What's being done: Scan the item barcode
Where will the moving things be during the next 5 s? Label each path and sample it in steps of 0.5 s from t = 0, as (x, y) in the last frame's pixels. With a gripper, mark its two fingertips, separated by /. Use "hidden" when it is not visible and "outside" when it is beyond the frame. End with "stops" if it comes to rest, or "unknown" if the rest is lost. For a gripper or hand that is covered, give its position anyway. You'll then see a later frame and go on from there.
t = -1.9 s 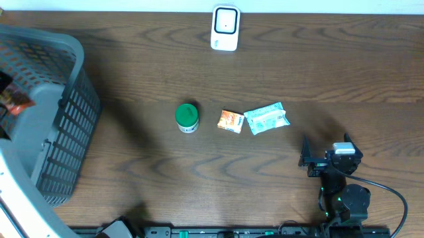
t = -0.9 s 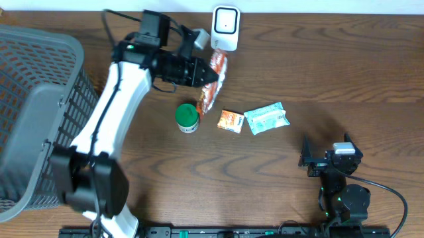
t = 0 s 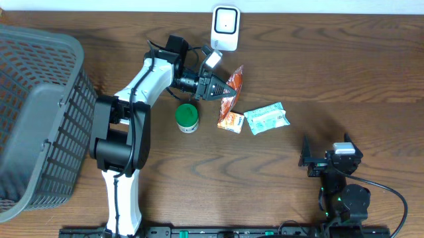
red candy bar: (231, 95) (246, 109) (246, 123) (240, 138) (239, 141) stops
robot's left gripper: (235, 92)/(235, 92) (252, 108)/(252, 109) (252, 119)/(251, 120) (246, 105)/(245, 114) (240, 88)/(253, 96) (214, 86)/(240, 101) (198, 74)/(223, 88) (156, 29)/(192, 37) (134, 22)/(172, 31) (143, 26)/(180, 36) (143, 26)/(180, 36)
robot's right gripper: (306, 135)/(343, 134) (306, 135)/(343, 134) (306, 135)/(343, 134) (306, 135)/(343, 134) (306, 135)/(343, 134) (306, 135)/(343, 134) (309, 134)/(347, 133) (309, 134)/(348, 132) (277, 150)/(288, 147) (269, 153)/(279, 160) (255, 148)/(266, 161)

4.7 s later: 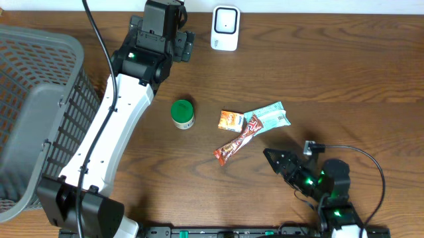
red candy bar: (239, 141) (238, 141) (237, 141) (236, 141) (236, 141) (244, 146) (263, 145) (284, 107) (280, 102) hidden hidden
robot's left gripper: (143, 26)/(180, 36) (143, 26)/(180, 36) (143, 26)/(180, 36) (143, 26)/(180, 37) (143, 26)/(180, 37) (143, 27)/(180, 37) (143, 27)/(180, 37) (143, 26)/(180, 36) (131, 24)/(168, 33) (126, 24)/(164, 32) (126, 24)/(164, 32)
robot's right gripper: (265, 151)/(275, 161) (247, 145)/(258, 158) (231, 136)/(238, 147) (231, 142)/(236, 149) (232, 147)/(235, 151) (237, 152)/(237, 152) (266, 160)/(266, 160) (287, 118)/(287, 118) (278, 115)/(278, 115) (234, 140)/(256, 129) (258, 108)/(258, 108)

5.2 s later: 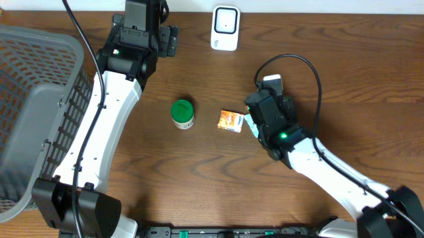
red candy bar: hidden hidden (241, 140) (241, 140) (241, 140) (241, 140) (241, 140) (241, 140) (241, 140) (242, 141) (274, 133)
robot's right gripper: (277, 96)/(277, 96) (270, 106)/(270, 106) (250, 125)/(250, 125) (242, 105)/(242, 105) (232, 129)/(232, 129) (222, 136)/(254, 121) (231, 143)/(261, 134) (236, 147)/(259, 148) (233, 149)/(243, 150) (243, 154)/(243, 154) (275, 144)/(275, 144)

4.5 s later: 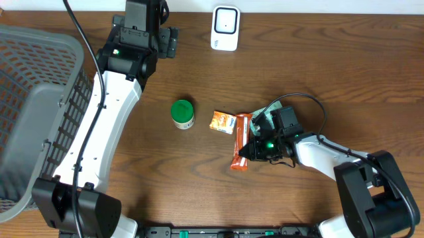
red candy bar: (242, 141) (274, 133) (281, 126) (288, 119) (284, 67) (274, 29) (253, 12) (242, 16) (242, 9) (233, 4) (233, 12)
robot's left gripper: (126, 25)/(164, 33) (127, 26)/(164, 34) (129, 26)/(166, 35) (129, 27)/(166, 35) (120, 24)/(159, 31) (115, 22)/(154, 29) (115, 26)/(154, 33) (115, 32)/(154, 39) stops
robot's right gripper: (243, 154)/(243, 154) (275, 144)/(275, 144) (292, 139)/(292, 139) (298, 129)/(298, 129) (300, 55)/(300, 55) (291, 30)/(291, 30) (264, 5)/(264, 5) (254, 11)/(254, 11) (253, 1)/(253, 1) outside (243, 11)/(243, 11)

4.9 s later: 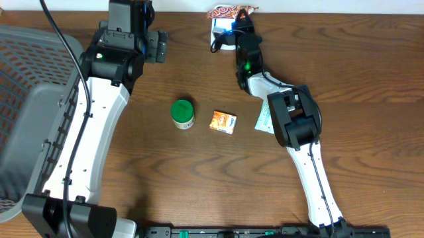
red candy bar: (232, 12) (239, 15) (258, 14) (339, 30) hidden hidden hidden hidden hidden hidden hidden
robot's right gripper: (243, 10)/(243, 10) (251, 16)/(251, 16) (263, 18)/(263, 18) (364, 43)/(364, 43) outside outside (421, 126)/outside (281, 101)/(303, 100) (262, 118)/(280, 128) (263, 114)/(283, 131) (268, 125)/(269, 126)

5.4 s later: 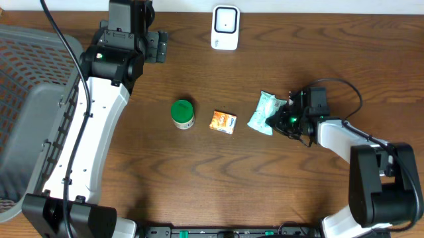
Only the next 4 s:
light teal packet: (267, 113) (282, 124) stops
robot's right gripper: (269, 122)/(269, 122) (281, 128)/(302, 124) (263, 118)/(263, 118) (275, 147)/(275, 147) (280, 125)/(292, 126) (271, 119)/(299, 127) (282, 129)/(304, 140) (288, 111)/(311, 104) (288, 118)/(307, 112)

